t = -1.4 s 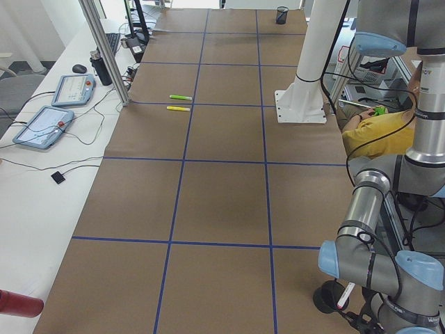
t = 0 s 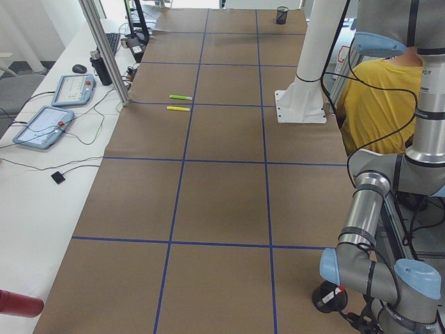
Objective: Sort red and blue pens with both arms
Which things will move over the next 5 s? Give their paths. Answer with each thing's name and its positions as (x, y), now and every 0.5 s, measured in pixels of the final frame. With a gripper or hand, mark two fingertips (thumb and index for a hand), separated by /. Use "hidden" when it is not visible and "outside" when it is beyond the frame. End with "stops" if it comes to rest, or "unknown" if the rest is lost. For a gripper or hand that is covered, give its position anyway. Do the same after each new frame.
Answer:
robot's left gripper: (372, 277)/(350, 264) (373, 280)/(348, 265) (370, 286)/(343, 266) (343, 302)/(320, 271) (285, 298)/(276, 264) (240, 266)/(244, 237) (218, 241)/(223, 216) (206, 237)/(213, 214) (207, 242)/(214, 218) (210, 244)/(216, 220) (213, 245)/(219, 221)

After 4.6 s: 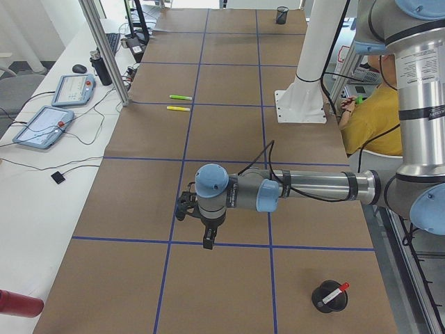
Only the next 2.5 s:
human hand on the left: (355, 102)/(350, 99) (359, 101)/(355, 99) (363, 100)/(360, 98) stops

